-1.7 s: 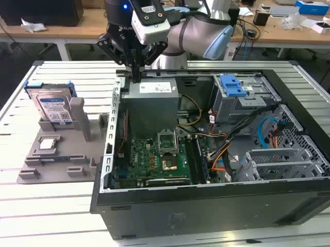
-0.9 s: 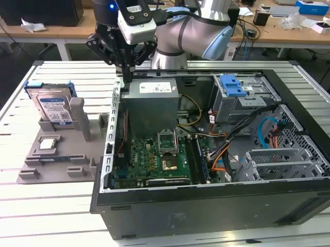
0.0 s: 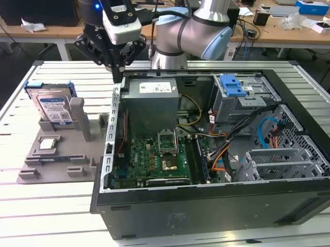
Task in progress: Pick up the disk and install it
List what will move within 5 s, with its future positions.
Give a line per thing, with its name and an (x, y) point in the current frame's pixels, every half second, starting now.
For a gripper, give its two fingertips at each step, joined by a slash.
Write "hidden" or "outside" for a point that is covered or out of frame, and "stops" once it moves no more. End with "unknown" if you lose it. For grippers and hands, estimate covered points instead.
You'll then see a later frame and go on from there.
black two-finger gripper: (116, 83)/(120, 82) (109, 83)/(113, 82) (101, 83)/(105, 82) (93, 83)/(97, 82) (85, 83)/(89, 82) (77, 83)/(81, 82) (69, 83)/(72, 82) (60, 83)/(64, 82) (51, 83)/(55, 82) (43, 82)/(46, 82) (35, 82)/(38, 81)

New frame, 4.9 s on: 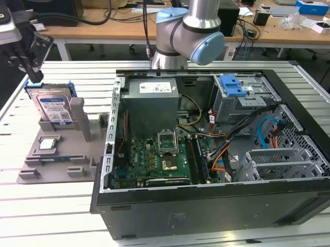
black two-finger gripper: (36, 82)/(39, 81) (32, 82)/(35, 81) (28, 83)/(32, 82) (24, 83)/(28, 82) (21, 83)/(24, 82) stops

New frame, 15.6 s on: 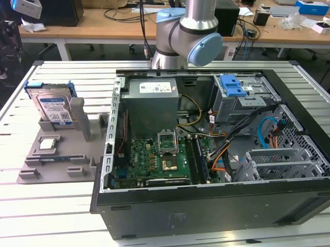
black two-finger gripper: (12, 86)/(20, 76) (13, 85)/(21, 74) (15, 83)/(23, 73) (17, 82)/(25, 72) (19, 81)/(27, 71) (20, 82)/(28, 71) (20, 82)/(29, 72) (21, 83)/(29, 72) (21, 83)/(30, 73) stops

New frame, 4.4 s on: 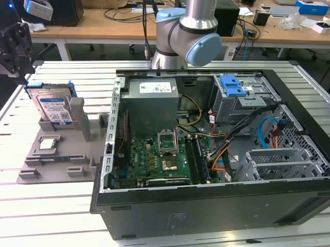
black two-finger gripper: (22, 84)/(30, 74) (22, 85)/(31, 74) (22, 85)/(31, 75) (23, 86)/(32, 76) (24, 87)/(32, 77) (24, 89)/(33, 78) (25, 90)/(34, 79) (27, 91)/(35, 80) (30, 93)/(38, 81) (34, 94)/(41, 83) (38, 96)/(45, 85)

